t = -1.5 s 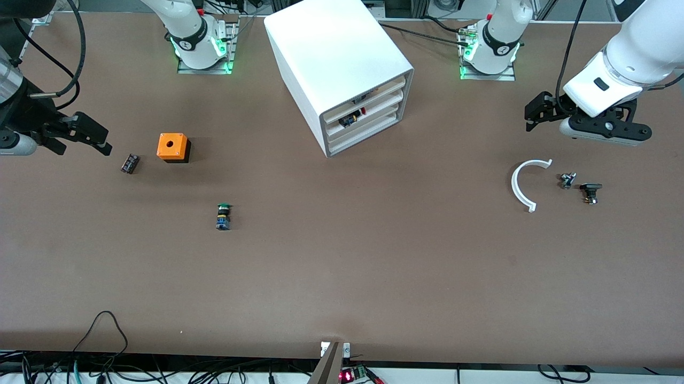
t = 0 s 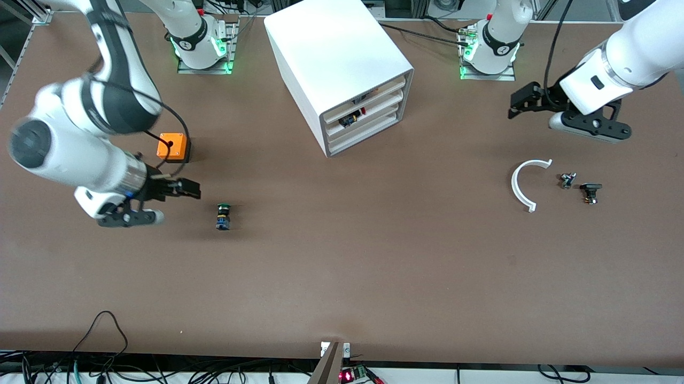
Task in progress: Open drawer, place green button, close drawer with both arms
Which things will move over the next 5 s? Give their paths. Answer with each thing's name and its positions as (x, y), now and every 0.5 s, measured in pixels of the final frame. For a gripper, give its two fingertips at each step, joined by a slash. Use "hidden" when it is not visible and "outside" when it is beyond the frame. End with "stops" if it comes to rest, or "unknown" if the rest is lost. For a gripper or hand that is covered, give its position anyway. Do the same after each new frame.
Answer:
green push button: (223, 217) (223, 217) (223, 217) (223, 217) (223, 217) (226, 216) (234, 215) (241, 215) (254, 212) (272, 202) (292, 192)
robot's left gripper: (510, 116)/(547, 124) (476, 88)/(507, 100) (455, 91)/(478, 109) (425, 111)/(434, 129) (406, 109)/(407, 128) (393, 109)/(393, 122) (383, 107)/(383, 119) (384, 106)/(382, 116) (392, 114)/(390, 124) stops
robot's right gripper: (165, 197)/(197, 195) (194, 217)/(223, 215) (201, 223)/(229, 220) (208, 226)/(234, 223) (216, 226)/(230, 224) (218, 226)/(228, 225) (224, 224)/(234, 226) (227, 223)/(237, 227) (239, 221)/(248, 226) (263, 208)/(272, 215) (282, 198)/(290, 205)

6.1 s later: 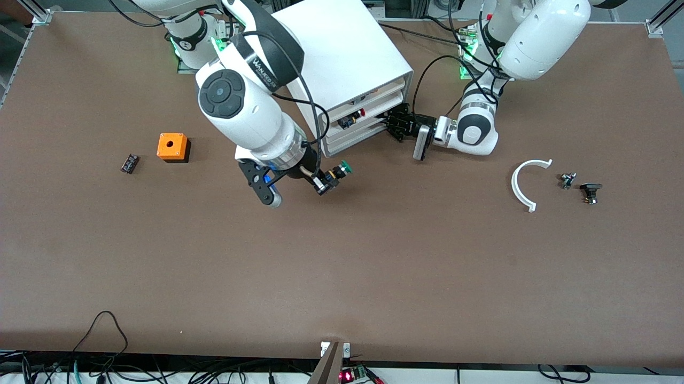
green push button: (336, 174) (349, 170) (362, 167) (374, 165) (378, 171) (377, 177) stops
white drawer: (349, 109) (360, 123) (370, 137) (379, 150) stops
robot's left gripper: (376, 116)/(375, 119) (387, 135)/(387, 138) (400, 156)/(400, 160) (410, 170)/(410, 172) (416, 169)/(416, 179) (425, 164)/(426, 182) (446, 171)/(455, 188) (444, 172)/(467, 180) (414, 190)/(445, 184) (398, 204)/(425, 196) (390, 200)/(417, 191)
robot's right gripper: (321, 179)/(328, 188) (335, 173)/(342, 182) (351, 172)/(357, 180) (362, 167)/(368, 175) (367, 171)/(373, 179) (356, 176)/(373, 197) (306, 190)/(335, 206) (232, 220)/(266, 227) (165, 232)/(201, 231) (118, 211)/(156, 207) (90, 172)/(132, 168)

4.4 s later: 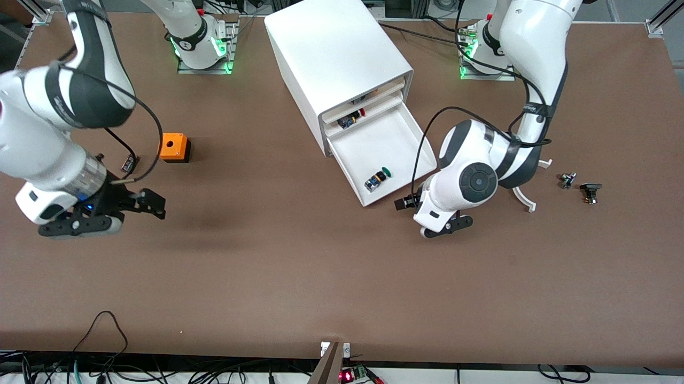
green push button: (377, 179) (377, 179) (377, 179) (368, 163) (352, 139) hidden hidden hidden hidden hidden hidden
white drawer: (382, 154) (382, 154) (381, 153) (371, 138) (356, 116) (353, 113) stops
robot's left gripper: (401, 203)/(429, 195) (393, 201)/(420, 192) (387, 198)/(412, 188) (380, 181)/(406, 172) (360, 158)/(385, 149) (350, 143)/(375, 133) (349, 138)/(374, 128) (387, 159)/(417, 152) (455, 175)/(492, 181) (531, 151)/(575, 160) (540, 133)/(584, 140)
robot's right gripper: (124, 219)/(161, 215) (97, 180)/(138, 176) (79, 152)/(122, 149) (76, 152)/(119, 149) stops

